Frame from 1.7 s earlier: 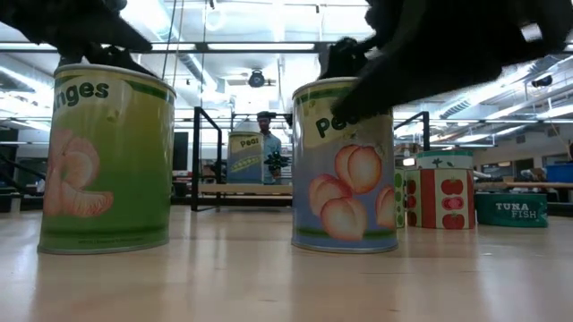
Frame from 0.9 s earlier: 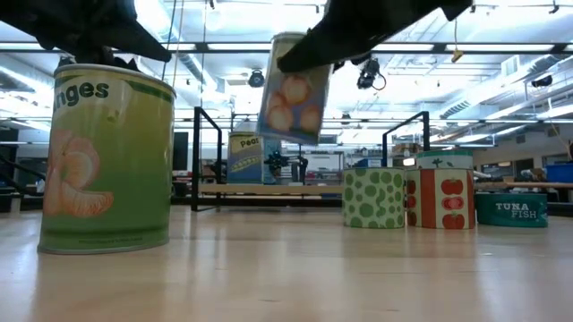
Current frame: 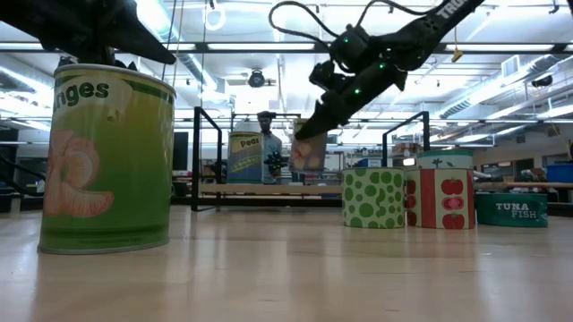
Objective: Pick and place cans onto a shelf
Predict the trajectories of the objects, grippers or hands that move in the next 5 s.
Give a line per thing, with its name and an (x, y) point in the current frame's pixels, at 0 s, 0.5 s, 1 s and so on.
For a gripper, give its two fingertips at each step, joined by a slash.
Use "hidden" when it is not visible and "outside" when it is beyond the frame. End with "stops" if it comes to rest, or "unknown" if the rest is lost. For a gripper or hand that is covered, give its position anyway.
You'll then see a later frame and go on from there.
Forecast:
peaches can: (309, 146) (297, 154) (285, 162) stops
green oranges can: (108, 158) (108, 158) (108, 158) (108, 158) (108, 158) (108, 158) (108, 158) (117, 159) (195, 166) (248, 176) (291, 185)
robot's left gripper: (171, 94)/(177, 60) (172, 97)/(178, 63) (171, 99)/(177, 67) (171, 99)/(177, 67) (168, 103)/(171, 64) (100, 130)/(78, 61) (62, 186)/(15, 124) (104, 194)/(57, 173) (197, 204)/(200, 211) (278, 206)/(302, 210) (269, 205)/(289, 213)
robot's right gripper: (294, 135)/(297, 136) (268, 141)/(272, 143) (271, 152)/(273, 154) (274, 154)/(276, 154) (283, 113)/(284, 115) (264, 74)/(253, 86) (258, 65)/(242, 83) (248, 72)/(228, 97) (281, 106)/(261, 118) (327, 115)/(302, 126) (331, 113)/(308, 124)

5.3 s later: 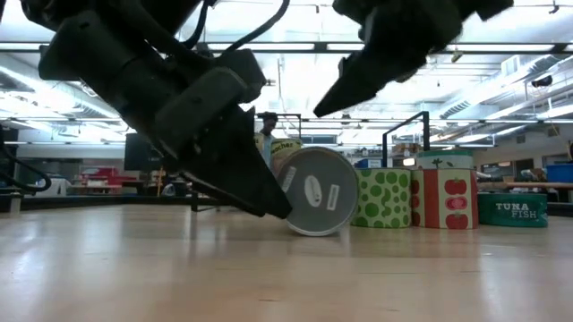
green oranges can: (316, 191) (310, 191) (304, 191) (292, 186) (286, 172) (269, 157) (262, 179) (259, 191) (277, 192) (275, 192) (267, 191)
robot's left gripper: (265, 216)/(288, 216) (269, 216)/(292, 207) (269, 207)/(297, 203) (249, 218)/(277, 224) (240, 223)/(265, 235) (214, 215)/(230, 227) (203, 221)/(222, 230) (197, 201)/(196, 226) (219, 191)/(214, 222) (245, 205)/(239, 222) (230, 206)/(227, 215)
robot's right gripper: (329, 104)/(317, 116) (349, 133)/(330, 149) (338, 158)/(318, 178) (339, 124)/(306, 155) (330, 101)/(294, 131) (340, 68)/(293, 109) (316, 120)/(279, 141) (287, 143)/(277, 141) (291, 164)/(282, 161) (313, 173)/(294, 172) (316, 178)/(303, 170)

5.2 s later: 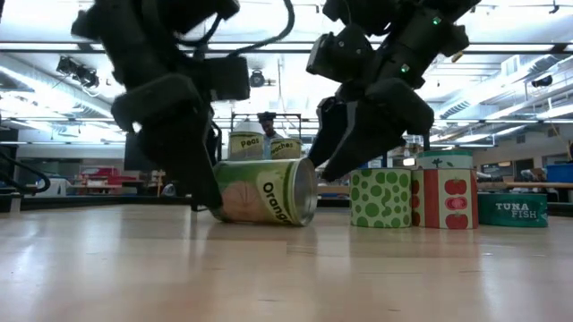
green oranges can: (264, 191) (265, 191) (265, 189) (266, 187) (271, 170) (315, 58) hidden hidden hidden hidden hidden
robot's left gripper: (225, 202)/(221, 209) (262, 144)/(253, 151) (264, 187)/(250, 191) (256, 199)/(247, 201) (258, 177)/(251, 174) (301, 90)/(302, 74) outside outside outside outside outside
robot's right gripper: (326, 177)/(308, 167) (338, 158)/(316, 153) (362, 159)/(334, 156) (366, 140)/(335, 142) (361, 110)/(332, 113) outside/(349, 1) outside outside outside outside outside

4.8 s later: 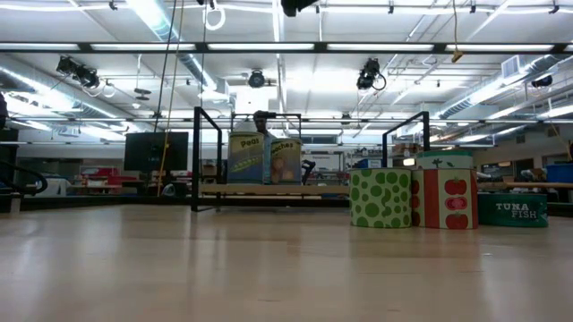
green oranges can: hidden hidden (349, 25) (314, 90) (293, 139) (287, 157) stops
robot's left gripper: outside outside (294, 24)/(298, 2) (256, 85)/(254, 69) (220, 95)/(214, 79) (209, 95)/(201, 75) (208, 96)/(201, 78) (208, 103)/(206, 89) (207, 104)/(206, 87) (207, 105)/(206, 88) (204, 109)/(199, 87)
robot's right gripper: outside outside outside/(338, 16) (298, 73)/(305, 83) (276, 124)/(288, 129) (274, 140)/(289, 144) (285, 127)/(298, 126) (297, 141)/(310, 131) (308, 141)/(311, 136) (352, 132)/(333, 140) (358, 153)/(335, 157)

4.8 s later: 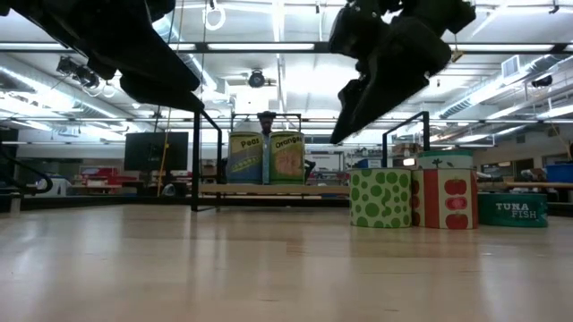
green dotted can: (381, 198) (381, 198) (359, 176) (337, 154) (325, 150) (321, 160) (321, 173) stops
red tomato can: (443, 199) (443, 199) (443, 199) (443, 199) (443, 199) (443, 199) (443, 199) (443, 199) (443, 199) (443, 199) (406, 175)
robot's right gripper: (354, 128)/(333, 141) (377, 188)/(352, 185) (365, 187)/(349, 184) (330, 134)/(322, 133) (324, 147)/(322, 145) (309, 160)/(313, 157) (311, 163)/(315, 161) (336, 114)/(332, 124) (420, 141)/(369, 148) (445, 172)/(390, 174) (462, 189)/(411, 187)

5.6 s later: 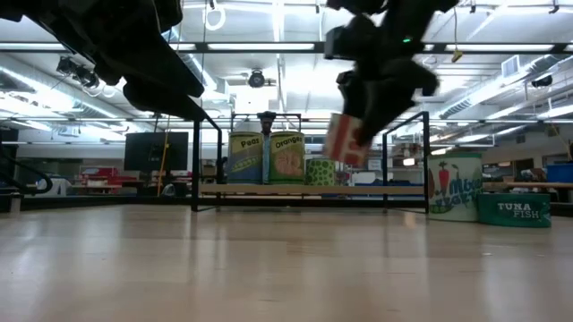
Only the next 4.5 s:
red tomato can: (349, 140) (328, 154) (319, 167) stops
mixed veggies can: (455, 186) (455, 186) (455, 186) (455, 186) (455, 186) (455, 186) (458, 186) (461, 186) (464, 186) (466, 186)
robot's right gripper: (360, 144)/(343, 138) (330, 157)/(330, 155) (318, 165)/(321, 163) (325, 168)/(328, 165) (341, 131)/(341, 132) (410, 148)/(397, 154) (449, 180)/(432, 179) (464, 184)/(444, 180) (448, 171)/(432, 170) (441, 171)/(429, 171)

